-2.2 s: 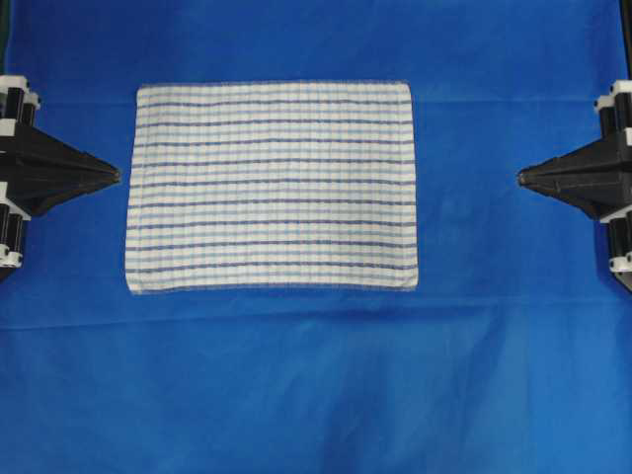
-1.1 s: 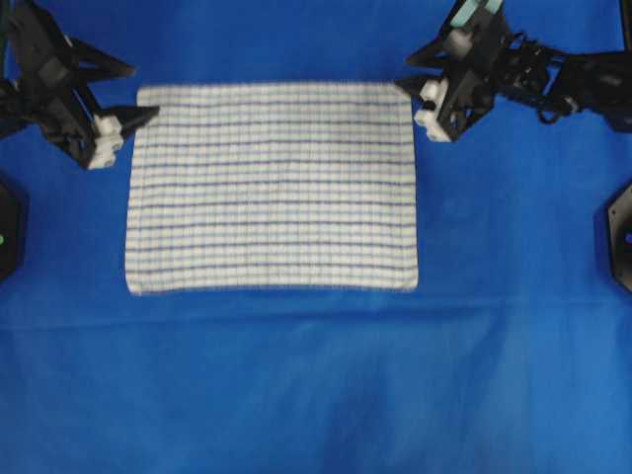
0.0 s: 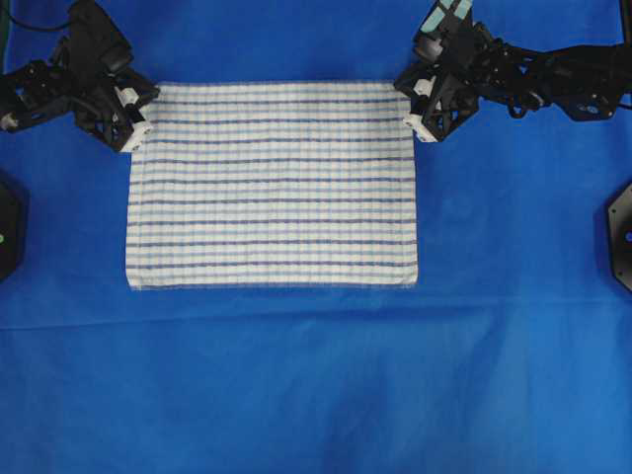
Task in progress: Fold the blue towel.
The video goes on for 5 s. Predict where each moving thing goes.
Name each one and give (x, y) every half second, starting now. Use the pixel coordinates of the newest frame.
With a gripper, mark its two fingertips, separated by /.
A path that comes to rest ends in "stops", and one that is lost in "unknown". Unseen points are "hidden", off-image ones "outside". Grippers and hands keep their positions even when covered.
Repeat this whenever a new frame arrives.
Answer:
blue-striped white towel: (273, 187) (273, 181) (273, 186) (272, 203) (271, 222) (270, 234) stops
robot's left gripper: (158, 86)/(160, 90) (158, 76)/(161, 80) (164, 84)/(167, 89) (163, 162)/(164, 167) (138, 215)/(139, 220) (141, 229)/(140, 235) (150, 212)/(149, 250) (150, 198)/(150, 237) (152, 172)/(158, 210) (157, 165)/(167, 200) (159, 182)/(161, 186)
robot's right gripper: (401, 93)/(410, 79) (403, 80)/(412, 65) (405, 91)/(415, 75) (405, 176)/(411, 158) (414, 246)/(417, 227) (414, 256)/(417, 237) (399, 277)/(404, 229) (401, 242)/(411, 189) (403, 209)/(419, 161) (402, 205)/(419, 161) (407, 192)/(412, 177)

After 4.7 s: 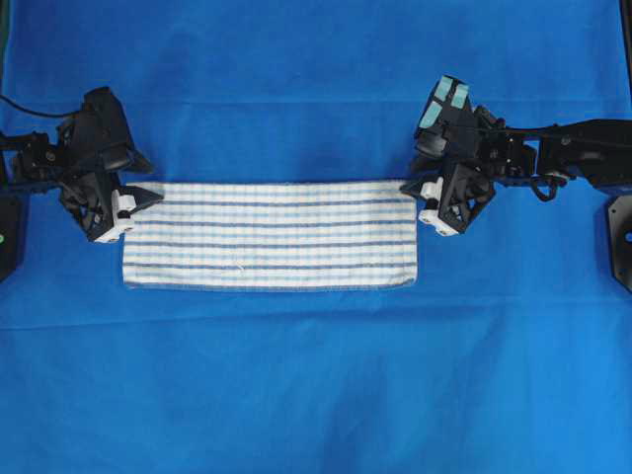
blue-striped white towel: (270, 236) (270, 233) (271, 222) (278, 191) (290, 184) (325, 162) (335, 156) (332, 160) (328, 163) (325, 163) (316, 168)
robot's left gripper: (156, 167)/(165, 198) (158, 183)/(159, 187) (160, 178)/(162, 183) (152, 188)/(153, 193) (192, 231)/(191, 236) (298, 283)/(297, 289) (381, 287)/(381, 293) (375, 285)/(375, 291) (309, 276)/(309, 281) (310, 267)/(309, 273) (296, 240)/(296, 288)
robot's right gripper: (403, 202)/(418, 163) (406, 193)/(411, 178) (406, 174)/(412, 158) (416, 163)/(422, 145) (394, 105)/(402, 89) (364, 23)/(374, 7) (364, 13)/outside (358, 20)/(368, 4) (309, 15)/outside (307, 16)/(317, 1) (311, 34)/outside

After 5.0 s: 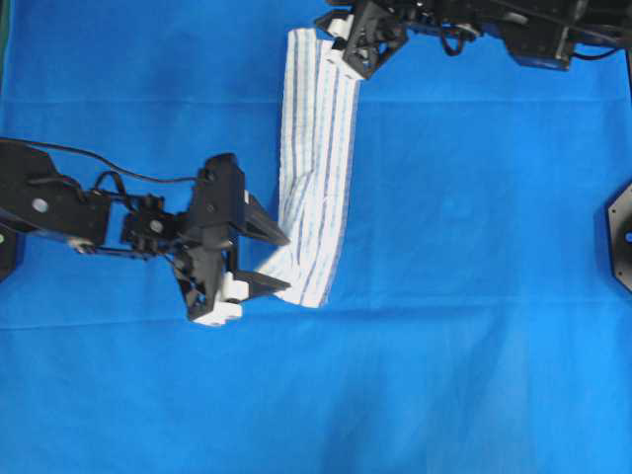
blue-striped white towel: (316, 168) (296, 167) (296, 167) (296, 167) (296, 167) (296, 167) (296, 167) (296, 167) (296, 151) (296, 154) (294, 181)
robot's left gripper: (296, 240)/(296, 288) (235, 206)/(236, 254) (189, 168)/(192, 216) (193, 140)/(201, 185) (241, 41)/(261, 82) (262, 11)/(284, 46) (269, 12)/(291, 44) (278, 33)/(281, 38) (277, 11)/(280, 16) (273, 24)/(276, 29) (257, 131)/(258, 137)
robot's right gripper: (311, 34)/outside (367, 59)/(390, 12) (405, 156)/(417, 102) (394, 145)/(408, 93) (363, 77)/(384, 34) (347, 78)/(367, 39) (351, 67)/(371, 31) (354, 58)/(363, 43) (351, 30)/(360, 15) (353, 44)/(361, 28) (353, 143)/(359, 125)

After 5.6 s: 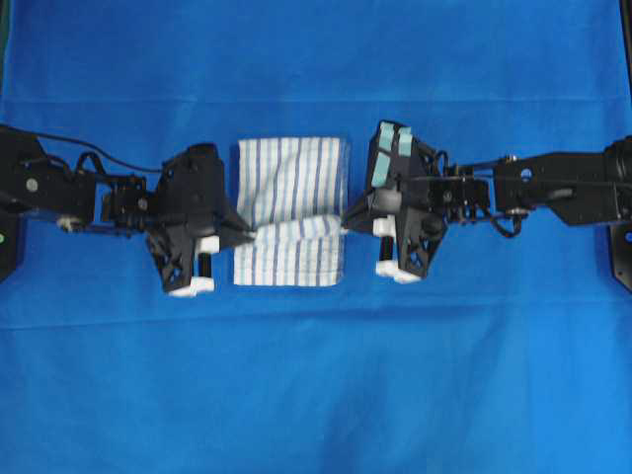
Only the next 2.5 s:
robot's left gripper: (251, 234)/(251, 240) (248, 263)/(247, 269) (248, 258)/(247, 275) (243, 239)/(238, 283) (182, 192)/(175, 242) (90, 157)/(87, 209)
robot's right gripper: (348, 231)/(351, 211) (348, 258)/(350, 238) (341, 266)/(343, 242) (339, 284)/(341, 225) (419, 255)/(417, 187) (544, 240)/(536, 168)

